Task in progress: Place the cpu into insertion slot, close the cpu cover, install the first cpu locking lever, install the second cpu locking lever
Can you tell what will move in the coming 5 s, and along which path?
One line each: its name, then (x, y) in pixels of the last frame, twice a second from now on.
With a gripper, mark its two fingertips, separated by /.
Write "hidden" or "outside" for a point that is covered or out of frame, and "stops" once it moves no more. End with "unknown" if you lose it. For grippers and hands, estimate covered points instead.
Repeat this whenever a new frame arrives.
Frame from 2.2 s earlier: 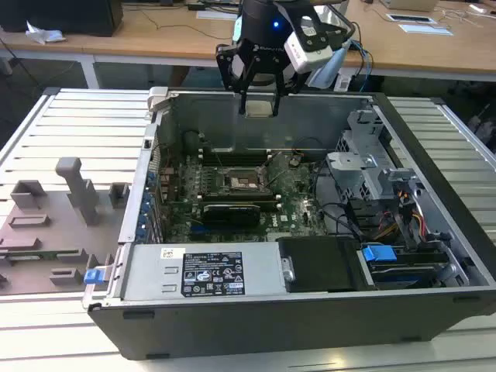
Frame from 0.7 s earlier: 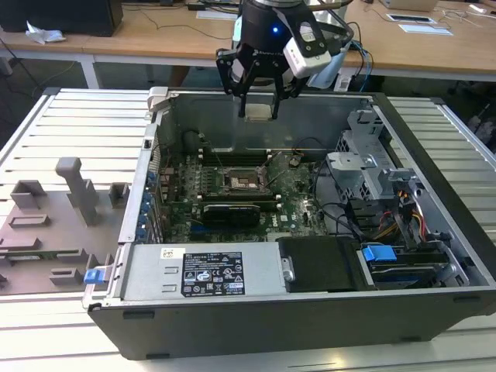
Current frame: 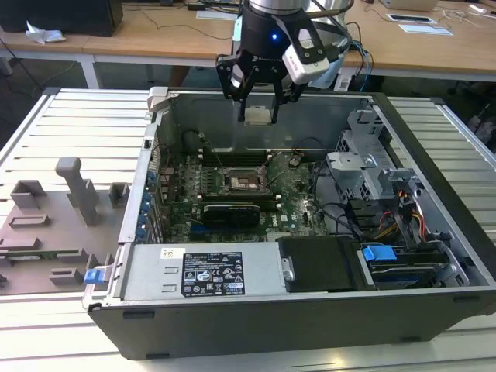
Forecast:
silver square CPU: (258, 116) (257, 119) (257, 120) (257, 122) (257, 123) (257, 125) (257, 126) (257, 128) (257, 130) stops
gripper: (270, 123)/(244, 122) (270, 125)/(244, 124) (270, 126)/(244, 125) (270, 127)/(244, 126) (270, 128)/(244, 127) (269, 130)/(243, 129) (269, 132)/(243, 131) (269, 133)/(243, 132) (269, 135)/(243, 134) stops

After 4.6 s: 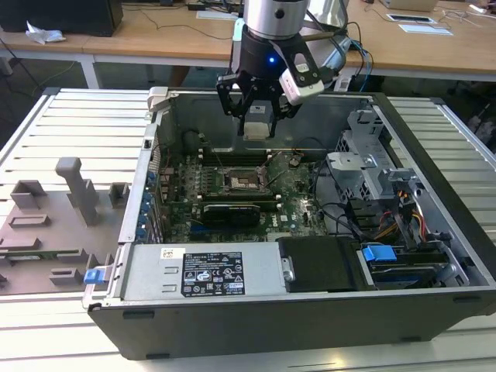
silver square CPU: (257, 131) (256, 133) (256, 136) (256, 137) (254, 141) (252, 144) (250, 146) (248, 149) (247, 151) (247, 154) (246, 156)
gripper: (268, 137)/(243, 136) (268, 139)/(243, 138) (268, 141)/(243, 140) (268, 142)/(243, 142) (267, 145)/(242, 145) (262, 148)/(237, 147) (260, 151)/(235, 150) (259, 153)/(235, 153) (259, 155)/(235, 154) (259, 157)/(235, 156) (259, 159)/(235, 159)

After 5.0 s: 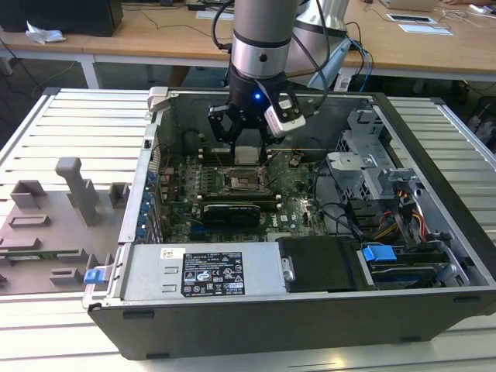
gripper: (259, 159)/(235, 159) (258, 162)/(235, 161) (258, 165)/(234, 164) (258, 166)/(234, 166) (258, 167)/(235, 166) (259, 168)/(235, 165) (259, 168)/(235, 165) (259, 169)/(236, 164) stops

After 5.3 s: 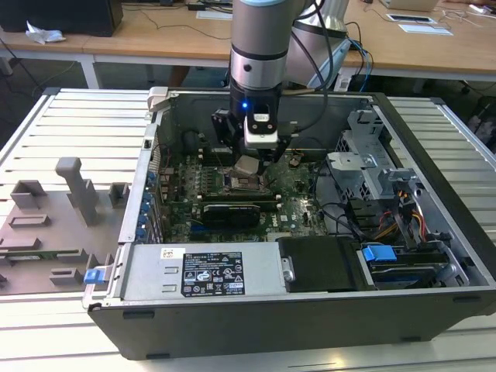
gripper: (260, 173)/(238, 165) (260, 174)/(238, 166) (259, 175)/(239, 166) (259, 176)/(239, 166) (259, 177)/(240, 166) (258, 178)/(240, 167) (258, 179)/(240, 167) (258, 180)/(241, 167) stops

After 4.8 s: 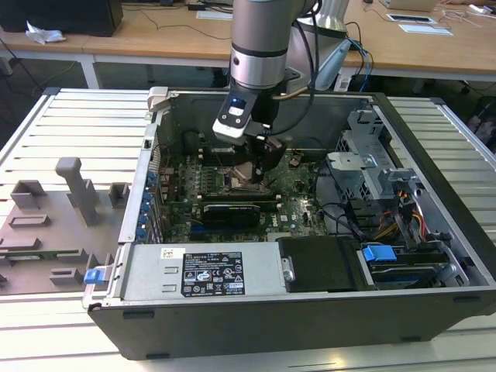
gripper: (256, 182)/(241, 169) (255, 183)/(242, 169) (255, 183)/(242, 169) (254, 184)/(242, 170) (253, 185)/(242, 170) (252, 186)/(242, 171) (251, 187)/(242, 172) (249, 187)/(242, 172) stops

